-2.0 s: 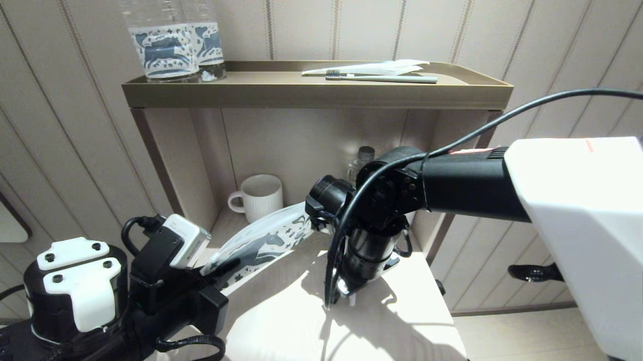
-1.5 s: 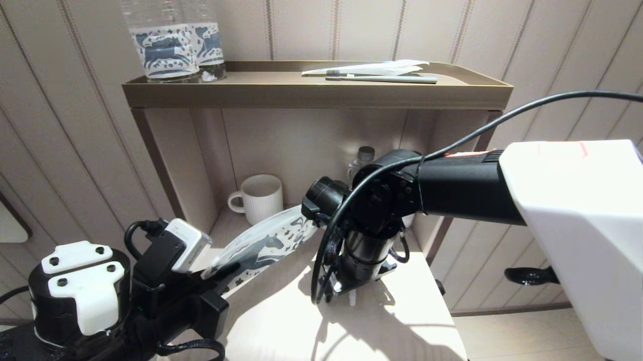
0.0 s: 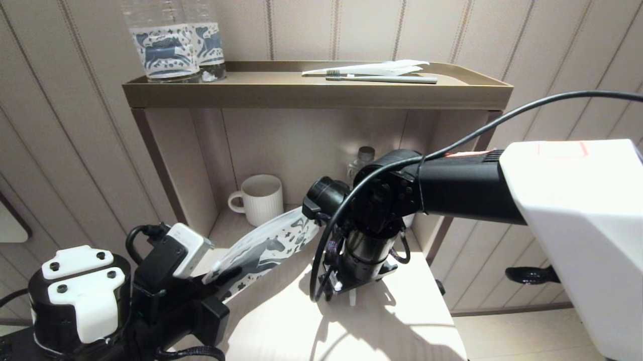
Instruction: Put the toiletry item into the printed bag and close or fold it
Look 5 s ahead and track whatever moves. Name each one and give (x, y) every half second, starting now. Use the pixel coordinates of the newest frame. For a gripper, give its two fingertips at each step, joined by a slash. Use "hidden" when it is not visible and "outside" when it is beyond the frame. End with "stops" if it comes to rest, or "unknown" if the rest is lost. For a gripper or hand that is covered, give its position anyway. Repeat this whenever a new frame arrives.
blue and white printed bag: (266, 251) (268, 252) (269, 253) (283, 254) (297, 255) (312, 259) (328, 267) (328, 256) (322, 251) (326, 249) (334, 261)
small white toiletry tube: (352, 292) (355, 291) (358, 291) (364, 266) (371, 242) (378, 229) (385, 252) hidden (379, 243) hidden hidden
robot's left gripper: (238, 273)/(239, 274) (239, 275)/(240, 276) (240, 277)/(241, 277) (242, 279)/(243, 280) (252, 284)/(253, 285) (280, 274)/(281, 275) (291, 284)/(292, 285) (292, 279)/(293, 280) (294, 253)/(295, 254) (301, 253)/(302, 254) (309, 277)/(309, 278)
robot's right gripper: (328, 297)/(376, 277) (344, 287)/(363, 279) (354, 287)/(356, 286) (364, 279)/(365, 278) (380, 270)/(382, 269) (392, 252)/(393, 252) (392, 251)/(394, 250) (387, 256)/(388, 254) (387, 253)/(389, 252) (386, 264)/(388, 263) (393, 271)/(395, 270)

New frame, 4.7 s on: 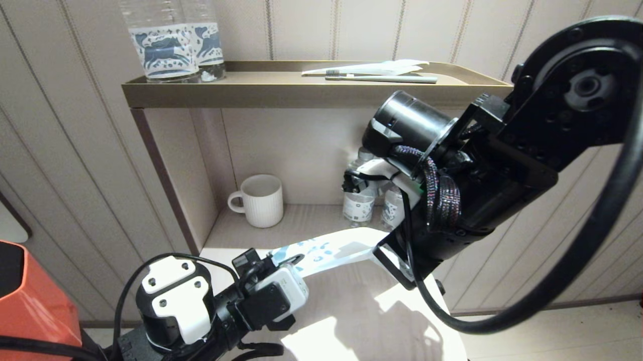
blue and white printed bag: (330, 252) (338, 270) (341, 277) (342, 281) (344, 286) (348, 281) (358, 275) (352, 255) (360, 253) (381, 260) (403, 268)
robot's left gripper: (302, 260)/(303, 261) (310, 284)/(310, 285) (314, 289)/(315, 290) (319, 293)/(319, 295) (320, 294)/(321, 295) (322, 294)/(322, 296) (319, 283)/(320, 284) (315, 266)/(316, 267) (319, 268)/(320, 269) (337, 300)/(338, 301) (356, 280)/(357, 282)
robot's right gripper: (390, 269)/(392, 267) (397, 274)/(399, 272) (390, 284)/(391, 282) (383, 289)/(384, 286) (380, 284)/(381, 282) (378, 299)/(389, 258) (398, 303)/(413, 238) (377, 229)/(397, 212) (378, 222)/(379, 221) (352, 262)/(372, 228) (345, 278)/(368, 223)

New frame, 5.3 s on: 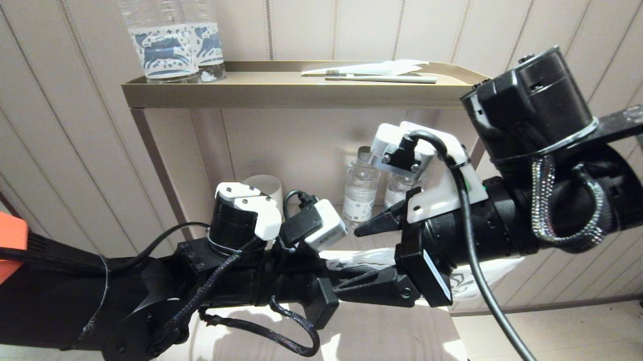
blue and white printed bag: (417, 273) (417, 274) (417, 275) (417, 275) (418, 273) (417, 274) (415, 274) (414, 273) (411, 268) (408, 264) (411, 272)
robot's right gripper: (335, 291)/(357, 230) (341, 291)/(358, 228) (344, 296)/(354, 228) (335, 292)/(345, 226) (337, 271)/(341, 242) (335, 257)/(335, 255) (333, 263)/(335, 249) (325, 275)/(334, 231) (325, 268)/(332, 233) (327, 249)/(327, 246) (338, 253)/(339, 249)

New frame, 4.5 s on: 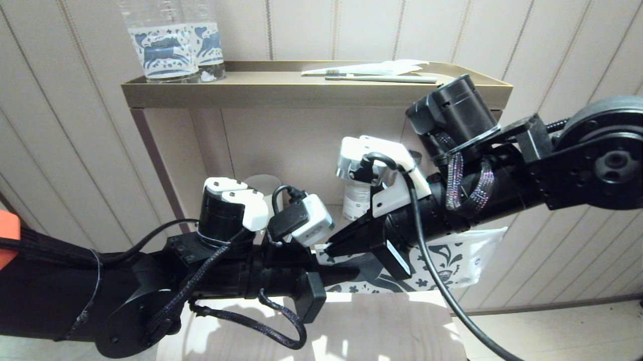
blue and white printed bag: (408, 264) (412, 272) (405, 272) (396, 273) (389, 275) (384, 275) (383, 276) (361, 266) (337, 257) (333, 256) (325, 258)
robot's left gripper: (357, 273)/(358, 274) (356, 273)/(356, 275) (350, 270)/(351, 272) (344, 268)/(345, 269) (337, 268)/(337, 269) (336, 268)/(336, 270) (334, 270)/(335, 272) (304, 263)/(305, 264) (300, 255)/(300, 256) (298, 256)/(299, 257) (290, 245)/(306, 267)
robot's right gripper: (327, 250)/(327, 246) (340, 253)/(341, 249) (369, 256)/(370, 252) (420, 262)/(421, 258) (463, 278)/(463, 274) (477, 281)/(477, 278) (469, 281)/(473, 251) (491, 274)/(501, 236) (519, 248)/(519, 246) (523, 255)/(524, 254) (525, 261)/(525, 259)

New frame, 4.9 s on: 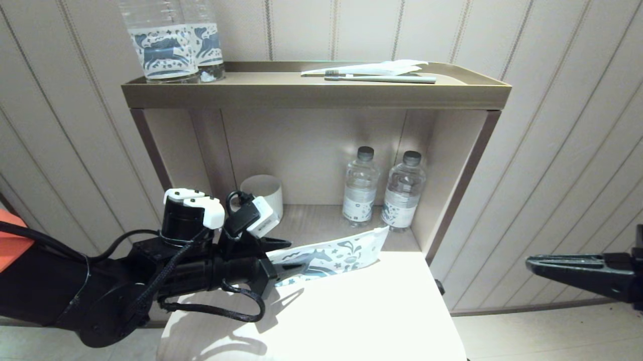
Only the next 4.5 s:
robot's left gripper: (291, 247)/(305, 266) (283, 237)/(296, 256) (233, 245)/(234, 246) (24, 300)/(26, 300) outside outside outside outside stops
robot's right gripper: (525, 261)/(525, 259) (525, 260)/(526, 258) (528, 262)/(529, 261) (578, 311)/(579, 310) outside outside outside stops

